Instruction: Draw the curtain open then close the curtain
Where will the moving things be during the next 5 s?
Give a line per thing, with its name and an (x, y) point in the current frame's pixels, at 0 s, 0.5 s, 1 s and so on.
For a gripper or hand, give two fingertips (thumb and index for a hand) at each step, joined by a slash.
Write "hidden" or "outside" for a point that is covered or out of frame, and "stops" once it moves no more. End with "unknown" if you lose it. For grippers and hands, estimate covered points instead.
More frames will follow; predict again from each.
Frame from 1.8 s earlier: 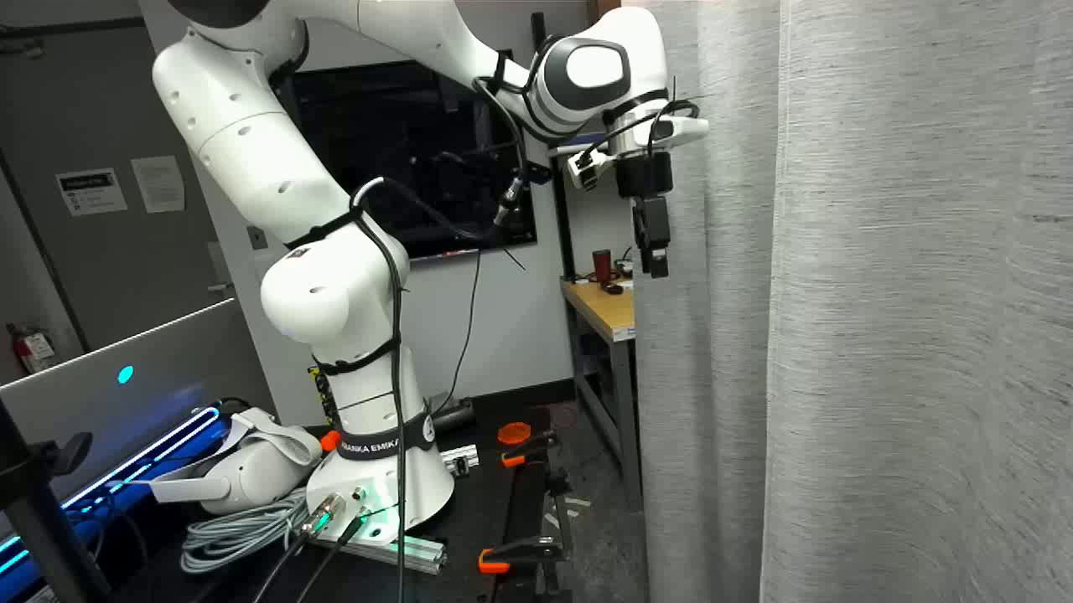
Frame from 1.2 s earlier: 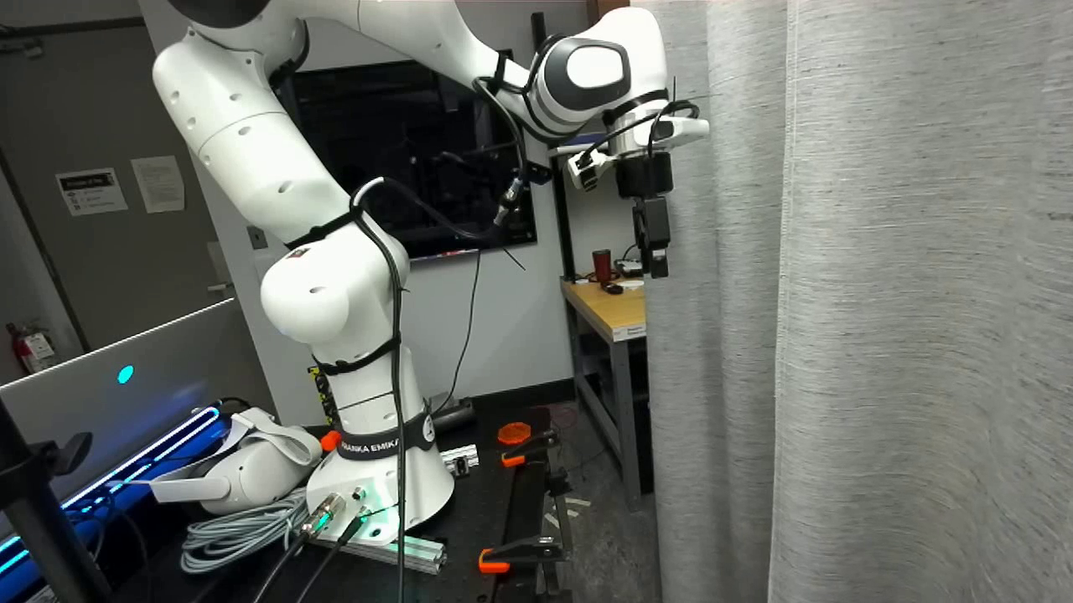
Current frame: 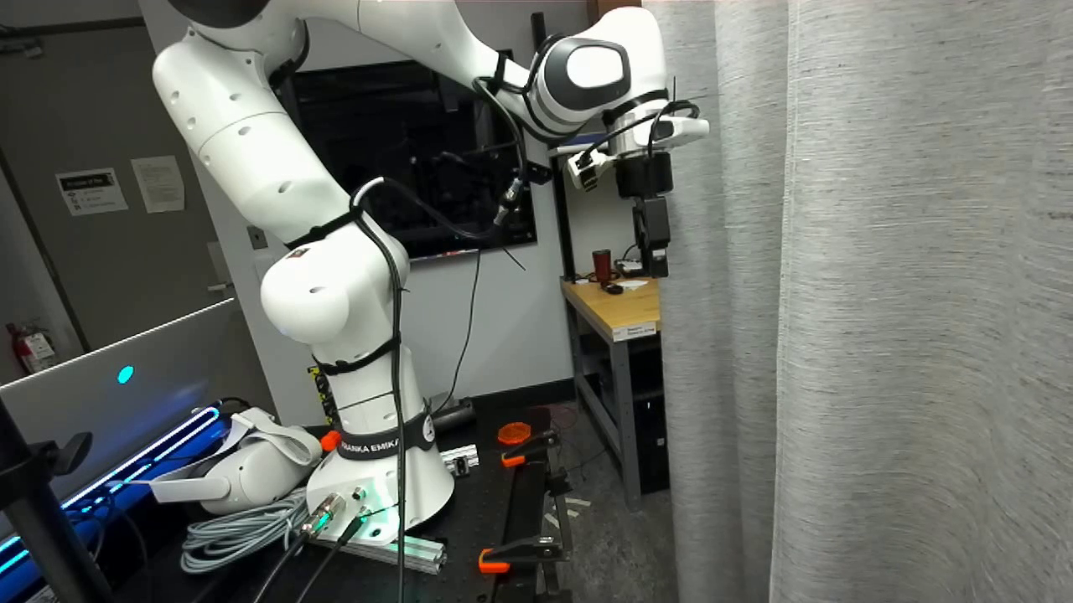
gripper: (660, 275)/(651, 272) (660, 275)/(650, 272) (653, 268)/(635, 266) (649, 254)/(623, 251) (642, 236)/(609, 233) (642, 234)/(609, 231) (657, 220)/(625, 218) (677, 192)/(647, 189) (690, 142)/(662, 139) (705, 86)/(677, 83) (721, 35)/(694, 31)

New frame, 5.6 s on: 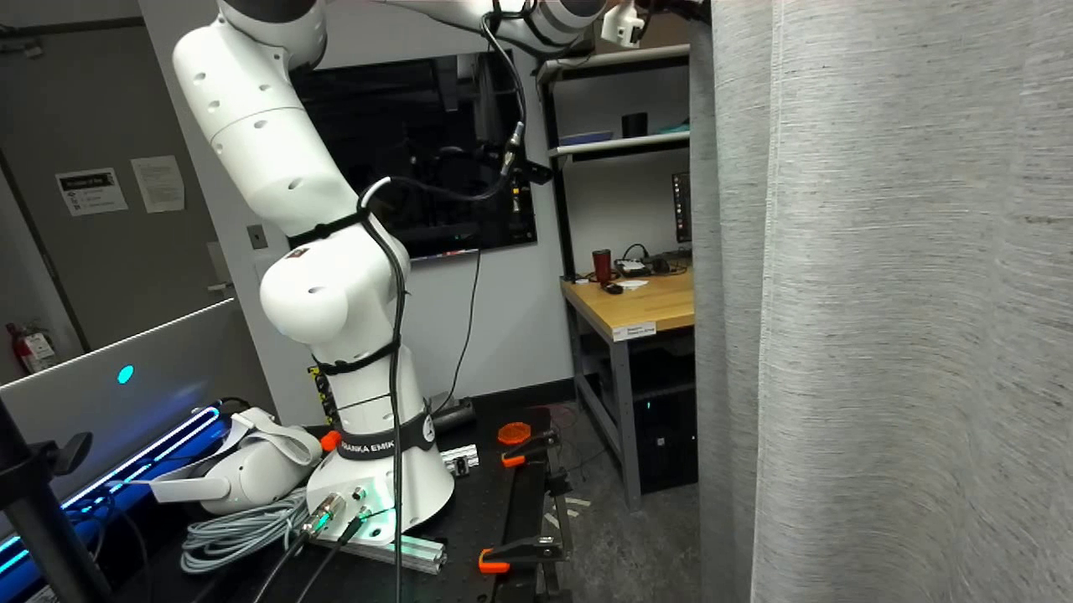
gray curtain: (884, 300) (891, 300) (902, 301) (918, 312) (931, 315) (929, 313) (910, 310) (884, 307) (914, 310) (960, 313) (958, 314)
gripper: (731, 27)/(720, 25) (748, 19)/(747, 19) outside outside outside outside outside outside outside outside outside

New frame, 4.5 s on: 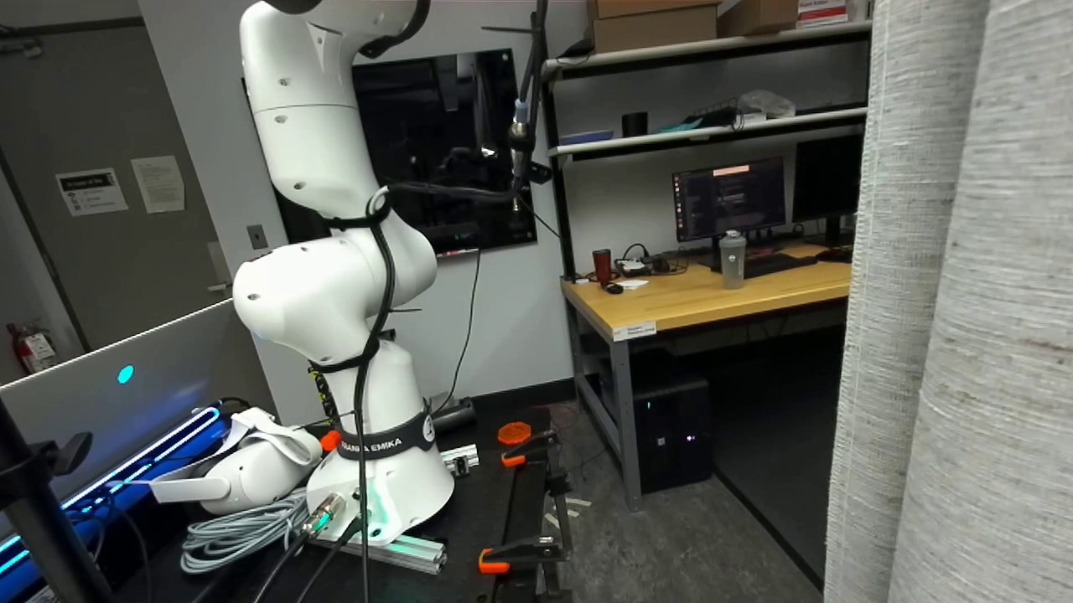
gray curtain: (961, 313) (958, 314) (955, 315) (963, 316) (977, 318) (967, 316) (941, 313) (934, 313) (946, 313) (956, 313) (955, 312)
gripper: outside outside outside outside (961, 250)/(977, 227) (873, 242)/(884, 226) (795, 246)/(806, 234) (738, 243)/(748, 236) (725, 245)/(736, 239) (727, 249)/(739, 243) (749, 244)/(763, 235)

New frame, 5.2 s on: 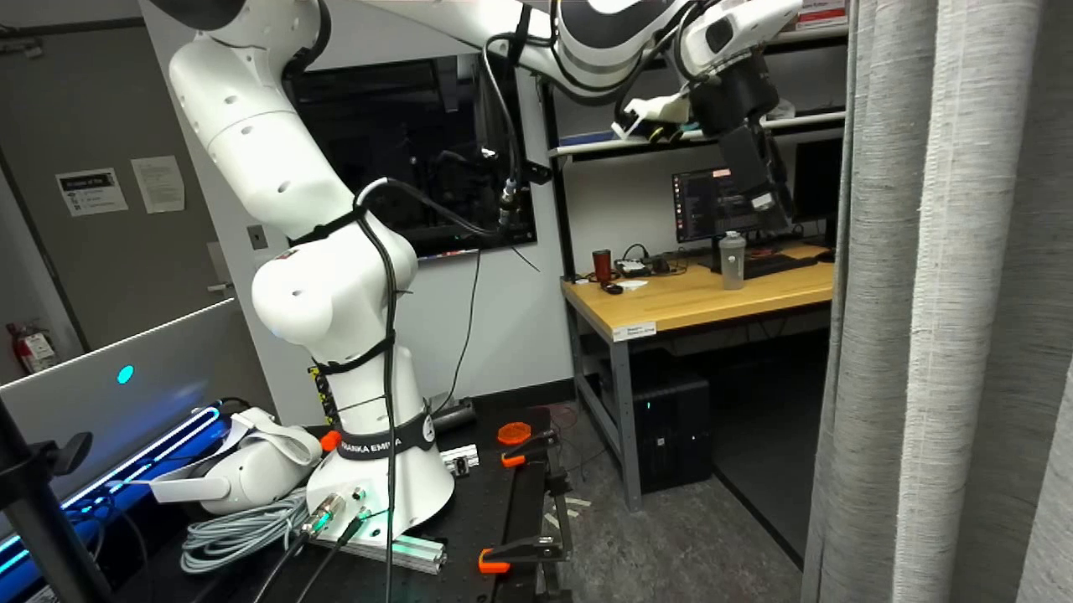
gray curtain: (952, 312) (959, 313) (969, 314) (978, 315) (981, 315) (976, 312) (970, 309) (954, 307) (898, 301) (852, 295) (829, 286)
white VR controller: hidden hidden hidden hidden hidden hidden hidden hidden (31, 179) (117, 157) (153, 177)
human hand: outside outside outside outside outside outside outside outside outside (98, 147)/(137, 126) (140, 171)/(173, 152)
gripper: (778, 229)/(787, 218) (864, 173)/(860, 161) (928, 99)/(910, 91) outside outside outside outside outside outside (631, 12)/(630, 12) (568, 40)/(567, 40)

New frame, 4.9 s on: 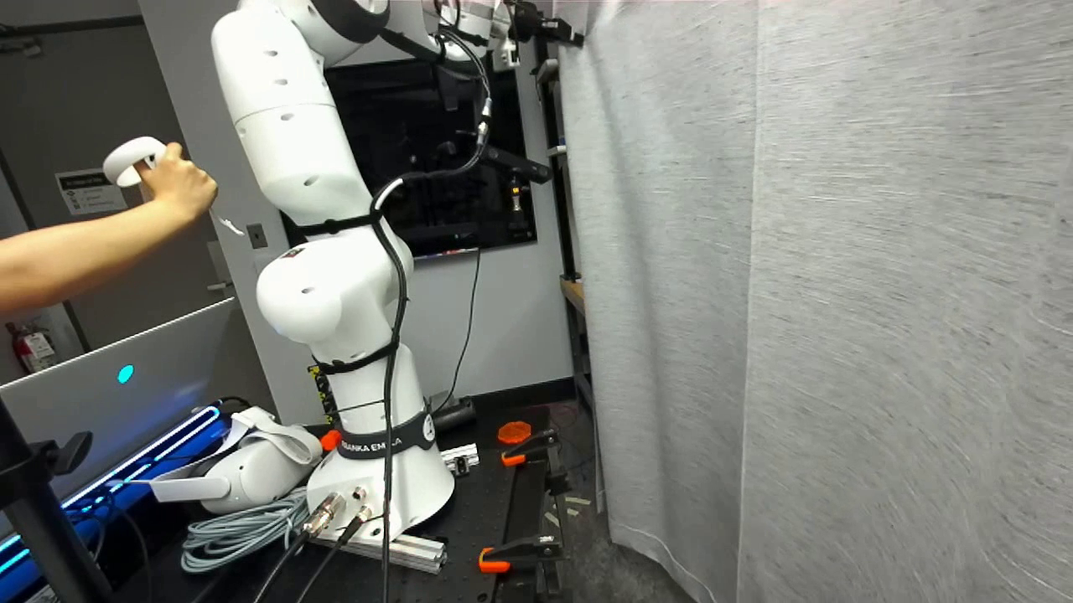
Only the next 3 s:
white VR controller: (151, 173) (160, 190) (165, 192) (168, 191) (161, 188) hidden hidden
human hand: (137, 164)/(171, 146) (149, 189)/(179, 171) (154, 189)/(185, 171) (158, 186)/(190, 168) (151, 184)/(186, 168) outside outside
gripper: (581, 38)/(580, 38) (551, 39)/(550, 40) (555, 41)/(555, 41) stops

